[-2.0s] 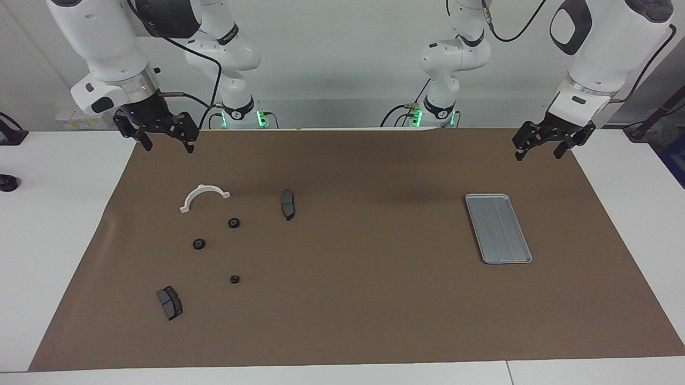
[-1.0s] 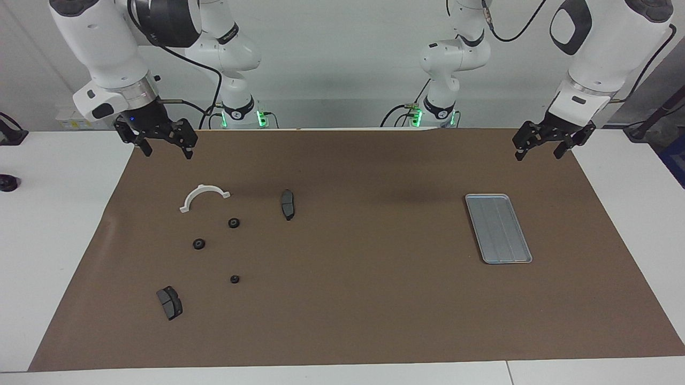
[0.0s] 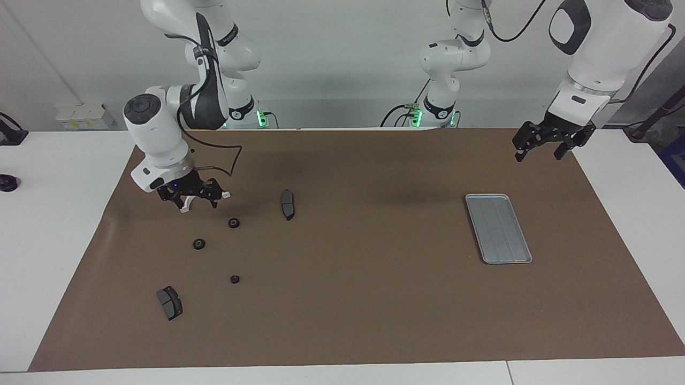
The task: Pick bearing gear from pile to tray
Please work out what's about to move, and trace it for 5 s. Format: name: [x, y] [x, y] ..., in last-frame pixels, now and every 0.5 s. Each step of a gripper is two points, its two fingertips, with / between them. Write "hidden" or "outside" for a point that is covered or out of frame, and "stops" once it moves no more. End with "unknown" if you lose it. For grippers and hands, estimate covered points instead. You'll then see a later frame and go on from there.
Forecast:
black bearing gear: [233, 222] [233, 222] [233, 222] [233, 222] [257, 220] [315, 211] [357, 211] [370, 217] stops
robot's left gripper: [523, 158]/[559, 156] [520, 157]/[555, 156] [517, 155]/[552, 154] [516, 155]/[551, 154] [517, 155]/[552, 154] [518, 154]/[553, 153] [523, 155]/[557, 152] [523, 157]/[556, 154] [508, 162]/[541, 159] [440, 185]/[472, 181] [385, 210]/[416, 207]
robot's right gripper: [182, 206]/[213, 205] [208, 224]/[238, 221] [221, 224]/[243, 222] [227, 225]/[238, 224] [244, 225]/[255, 224] [312, 211]/[323, 210] [355, 214]/[366, 213] [365, 218]/[378, 218] [338, 227]/[368, 228] [249, 240]/[283, 240] [184, 241]/[218, 239]

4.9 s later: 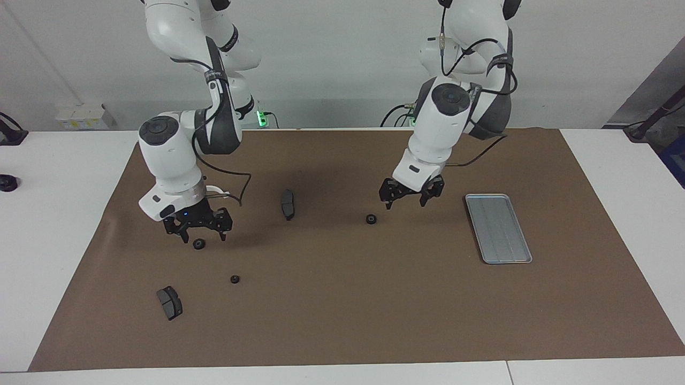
black bearing gear: [370, 219] [370, 219] [370, 219] [370, 219] [370, 219] [396, 231] [467, 240] [502, 237] stops
black bearing gear: [199, 244] [199, 244] [199, 244] [206, 243] [217, 241] [254, 234] [320, 225] [361, 226] [371, 231] stops
robot's left gripper: [390, 207]/[421, 205] [356, 225]/[385, 223] [350, 221]/[378, 220] [356, 222]/[375, 222] [362, 221]/[373, 221] [383, 232]/[394, 231] [472, 246]/[483, 245] [508, 234]/[519, 235] [501, 234]/[526, 235] [462, 239]/[492, 237] [381, 225]/[410, 222]
robot's right gripper: [188, 241]/[222, 239] [167, 245]/[201, 241] [177, 249]/[209, 246] [192, 247]/[211, 244] [200, 247]/[211, 245] [248, 238]/[259, 237] [314, 225]/[325, 226] [360, 231]/[371, 232] [360, 227]/[385, 229] [305, 244]/[336, 246] [239, 253]/[273, 253]

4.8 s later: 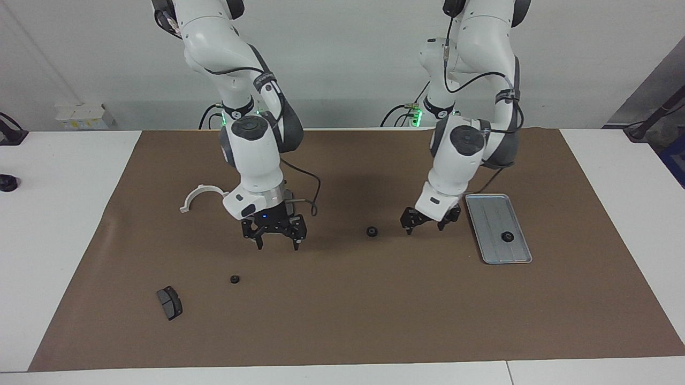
black bearing gear: [371, 231] [371, 231] [371, 231] [371, 231] [387, 235] [421, 242] [486, 242] [533, 230] [536, 220] [517, 214] [506, 211]
robot's left gripper: [409, 233]/[438, 229] [365, 231]/[394, 229] [365, 242]/[392, 240] [365, 239]/[382, 239] [370, 238]/[378, 238] [417, 250]/[425, 249] [487, 248]/[496, 246] [546, 235]/[554, 234] [535, 223]/[543, 222] [518, 219]/[526, 217] [502, 217]/[510, 215]
robot's right gripper: [261, 248]/[294, 249] [215, 258]/[249, 258] [214, 271]/[244, 271] [223, 280]/[245, 279] [212, 285]/[236, 284] [196, 284]/[224, 284] [202, 283]/[231, 280] [224, 279]/[251, 275] [218, 280]/[243, 276] [225, 282]/[241, 279] [232, 282]/[240, 281]

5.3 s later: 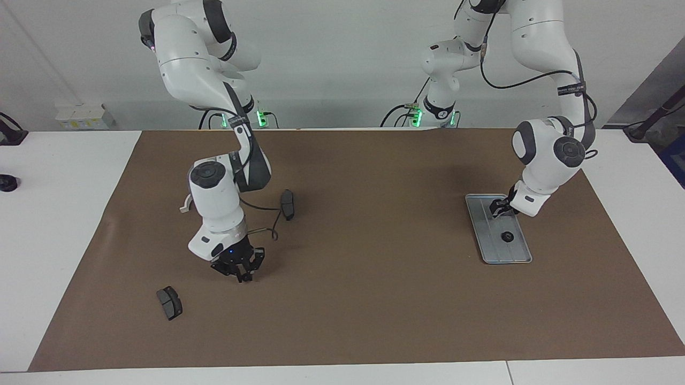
small black bearing gear: [245, 278] [320, 245] [368, 221] [368, 221] [368, 221] [368, 221] [368, 221] [368, 221] [368, 221] [369, 222] [382, 228]
robot's left gripper: [497, 217]/[516, 213] [493, 226]/[520, 220] [459, 231]/[485, 223] [430, 246]/[456, 238] [381, 242]/[406, 235] [362, 239]/[384, 234] [364, 236]/[381, 232] [364, 229]/[379, 226] [361, 226]/[374, 223] [364, 225]/[371, 223] [377, 231]/[384, 229]
robot's right gripper: [241, 280]/[249, 279] [320, 245]/[328, 244] [366, 225]/[373, 224] [356, 226]/[377, 223] [300, 221]/[334, 222] [267, 191]/[302, 194] [209, 165]/[247, 165] [158, 156]/[198, 156] stops

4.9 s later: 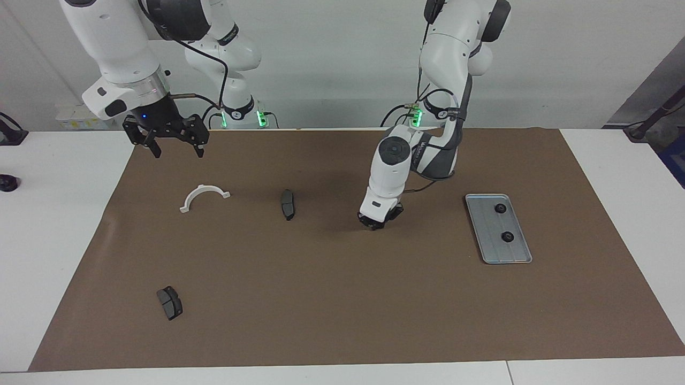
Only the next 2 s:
small black bearing gear: [374, 227] [454, 238] [485, 233] stops
robot's left gripper: [373, 229]/[380, 228] [453, 245]/[460, 243] [494, 232]/[501, 230] [500, 233]/[523, 227] [530, 190]/[562, 183]

